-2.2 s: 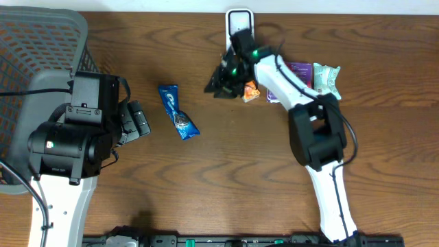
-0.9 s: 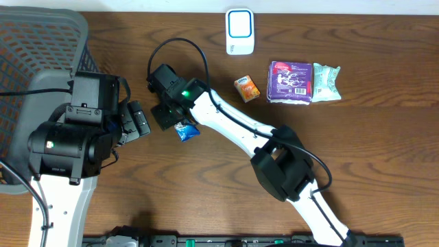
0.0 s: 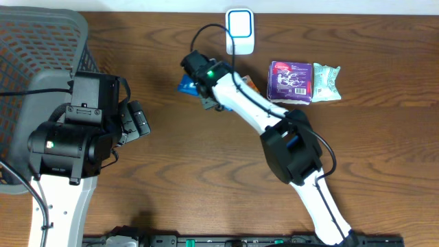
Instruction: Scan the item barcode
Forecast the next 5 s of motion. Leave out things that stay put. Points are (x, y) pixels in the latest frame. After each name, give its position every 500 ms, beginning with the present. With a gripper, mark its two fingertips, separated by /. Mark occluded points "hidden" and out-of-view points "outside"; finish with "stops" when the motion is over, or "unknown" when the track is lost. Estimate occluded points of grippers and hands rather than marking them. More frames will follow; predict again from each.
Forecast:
blue Oreo pack: (205, 94) hidden hidden hidden (215, 91) (221, 93) (193, 98) (193, 102) (202, 101) (210, 100) (208, 97)
robot's right gripper: (212, 99)/(228, 93) (188, 93)/(206, 80) (197, 96)/(209, 81) (197, 99)/(206, 86) (200, 96)/(208, 84) (211, 93)/(211, 93) (184, 92)/(184, 92) (186, 94)/(186, 94) (217, 70)/(229, 71) (212, 107)/(228, 104) (202, 121)/(214, 118)

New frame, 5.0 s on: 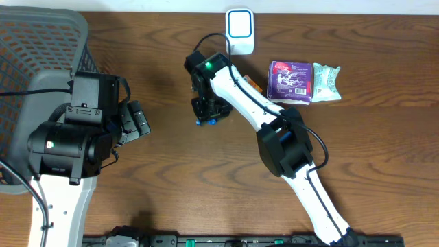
blue Oreo pack: (208, 97) (213, 84) (213, 84) (213, 84) (213, 84) (213, 84) (205, 82) stops
small orange packet: (248, 89) hidden (248, 89) (248, 89) (248, 89) (244, 87) (222, 82) stops
purple and red pack: (289, 82) (289, 82) (289, 82) (289, 82) (289, 82) (281, 82) (258, 84) stops
mint green wipes packet: (326, 82) (326, 82) (326, 82) (326, 82) (326, 82) (326, 82) (326, 82) (326, 82) (326, 82) (324, 86) (322, 97)
robot's right gripper: (202, 121)/(214, 118) (210, 111)/(223, 110) (226, 83)/(260, 80) (315, 57)/(351, 63) (318, 73)/(323, 74) (298, 86)/(298, 86) (279, 87)/(283, 87) (327, 67)/(349, 74) (327, 82)/(343, 88) (326, 94)/(326, 94) (325, 93)/(325, 93)

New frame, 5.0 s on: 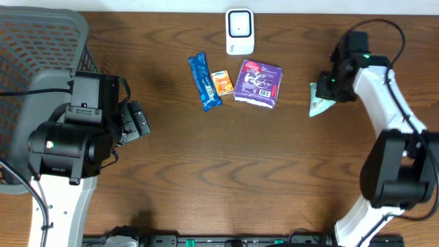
mint green wipes packet: (322, 97) (323, 104) (323, 104) (322, 104) (325, 103) (326, 106) (320, 111) (322, 110) (328, 110) stops
robot's right gripper: (325, 93)/(325, 93) (328, 93)/(334, 94) (326, 94)/(343, 102) (321, 103)/(322, 103) (331, 101)/(331, 101) (327, 99)/(327, 99) (290, 106)/(313, 104) (307, 75)/(332, 76) (315, 95)/(335, 96) (310, 113)/(327, 111) (325, 113)/(325, 113)

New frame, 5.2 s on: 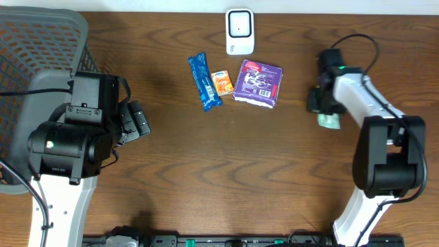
mint green wipes packet: (329, 109) (293, 99) (310, 112) (322, 120) (323, 121) (316, 121) (317, 86) (259, 37) (235, 19) (249, 16) (319, 41)
robot's right gripper: (319, 109)/(320, 109) (287, 99)/(287, 99) (315, 114)/(316, 116) (337, 110)/(353, 125) (327, 105)/(341, 119) (323, 116)/(323, 116) (324, 79)/(324, 79) (267, 16)/(267, 16) (249, 10)/(249, 10) outside (354, 20)/(354, 20)

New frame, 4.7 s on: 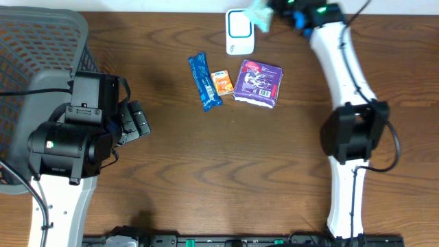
purple and red pack: (258, 84) (258, 84) (258, 84) (258, 84) (258, 84) (258, 84) (268, 79) (289, 66) (294, 61) (278, 89) (272, 99)
mint green wipes packet: (258, 14) (359, 59) (414, 86) (423, 92) stops
robot's right gripper: outside (402, 43)/(402, 43) (411, 74)/(437, 97) (332, 53)/(350, 72) (276, 75)/(292, 84) (272, 85)/(283, 92) (277, 91)/(277, 91) (300, 67)/(300, 67) (306, 66)/(306, 66) (253, 107)/(267, 101) (255, 79)/(288, 70)

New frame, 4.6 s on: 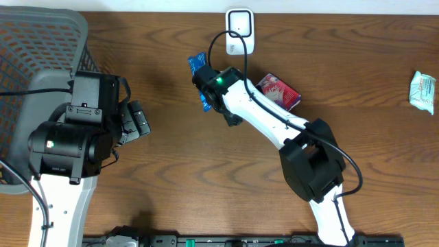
purple and red pack: (274, 97) (272, 99) (269, 102) (265, 105) (256, 101) (243, 56) (243, 22) (289, 19) (365, 37) (389, 81) (388, 82)
robot's right gripper: (242, 114)/(265, 103) (266, 74)/(299, 67) (283, 79)/(297, 79) (275, 103)/(280, 103) (269, 107)/(269, 107) (254, 53)/(254, 53) (255, 28)/(255, 28) (281, 28)/(281, 28) (388, 46)/(388, 46) (389, 63)/(409, 79) (337, 48)/(356, 63)

